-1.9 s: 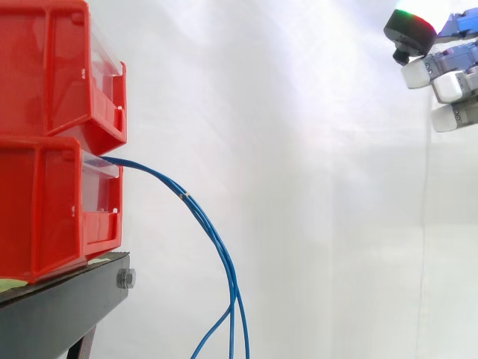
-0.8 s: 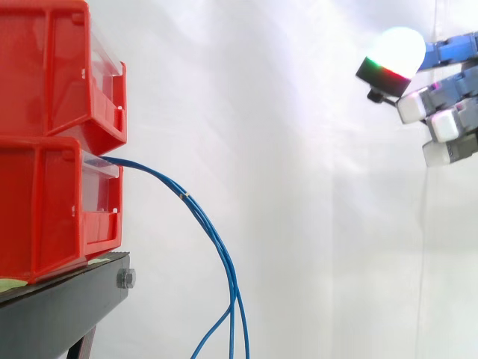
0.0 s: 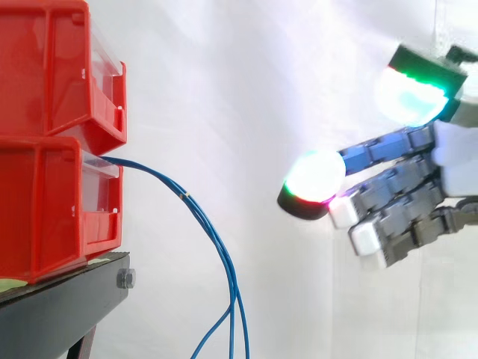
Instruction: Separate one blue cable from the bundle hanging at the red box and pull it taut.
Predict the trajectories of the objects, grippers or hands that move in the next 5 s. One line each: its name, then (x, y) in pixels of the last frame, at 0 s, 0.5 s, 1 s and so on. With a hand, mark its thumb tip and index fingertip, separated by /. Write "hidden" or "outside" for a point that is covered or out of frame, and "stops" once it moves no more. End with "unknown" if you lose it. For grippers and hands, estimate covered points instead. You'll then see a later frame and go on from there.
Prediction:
blue cable: (214, 236) (214, 236) (214, 236) (218, 238) (225, 238) (234, 237) (234, 222) (242, 215) (245, 210) (246, 208) (249, 202)
blue cable: (205, 226) (205, 226) (205, 226) (208, 224) (215, 222) (222, 220) (231, 219) (240, 216) (238, 213) (238, 211) (243, 209)
blue cable with tape tag: (211, 226) (211, 226) (211, 226) (217, 224) (223, 222) (228, 221) (233, 217) (250, 221) (251, 214) (250, 211) (253, 205)
five-fingered robot hand: (393, 94)/(306, 178) (329, 161)/(256, 236) (272, 201)/(192, 273) (254, 195)/(167, 268) (256, 178)/(170, 246) (258, 167)/(176, 226) (258, 171)/(189, 220) (246, 193)/(196, 216) (235, 185)/(194, 210) (236, 182)/(194, 207) (247, 182)/(201, 203)

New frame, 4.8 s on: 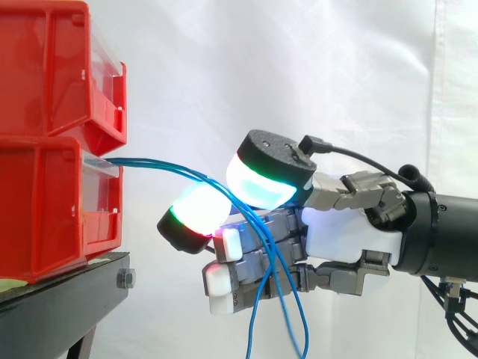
blue cable: (244, 207) (255, 196) (265, 185) (263, 187) (259, 193) (263, 197) (273, 195) (278, 187) (280, 199) (277, 208) (276, 190)
blue cable: (241, 209) (246, 208) (251, 206) (233, 213) (214, 220) stops
blue cable with tape tag: (248, 212) (259, 198) (270, 185) (271, 189) (268, 197) (268, 200) (275, 190) (277, 184) (278, 196) (276, 201) (277, 186)
five-fingered robot hand: (243, 183)/(195, 208) (251, 180)/(207, 198) (258, 177)/(220, 189) (251, 150)/(220, 191) (243, 125)/(215, 195) (243, 134)/(208, 199) (241, 130)/(202, 199) (236, 116)/(202, 195) (240, 137)/(212, 208) (245, 155)/(217, 221) (238, 152)/(211, 199)

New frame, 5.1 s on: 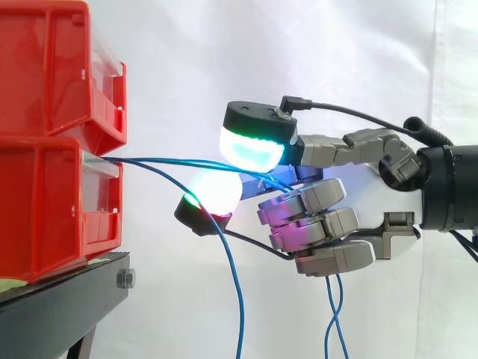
blue cable: (276, 185) (277, 187) (277, 189) (274, 191) (273, 200) (278, 203) (284, 204) (283, 202) (286, 195) (290, 189) (291, 190)
blue cable: (214, 221) (213, 221) (213, 221) (213, 221) (211, 222) (207, 224) (203, 225) stops
blue cable with tape tag: (278, 182) (279, 178) (276, 180) (269, 191) (212, 222) (212, 226) (211, 230) stops
five-fingered robot hand: (236, 150)/(209, 193) (236, 135)/(214, 190) (239, 137)/(216, 188) (245, 165)/(214, 188) (240, 126)/(210, 185) (239, 137)/(204, 196) (239, 146)/(199, 204) (241, 146)/(201, 206) (251, 138)/(215, 200) (257, 138)/(227, 194) (258, 147)/(232, 193)

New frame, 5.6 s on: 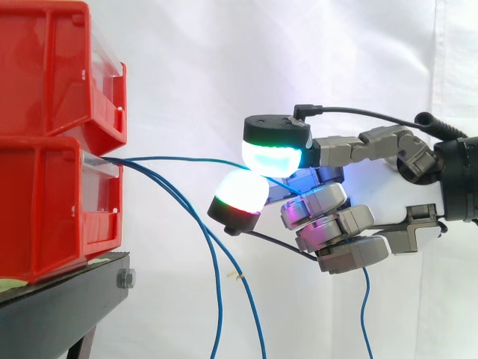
five-fingered robot hand: (258, 159)/(238, 191) (261, 162)/(245, 198) (264, 165)/(251, 204) (266, 168)/(256, 207) (265, 164)/(258, 202) (266, 154)/(261, 192) (267, 152)/(264, 190) (272, 162)/(268, 201) stops

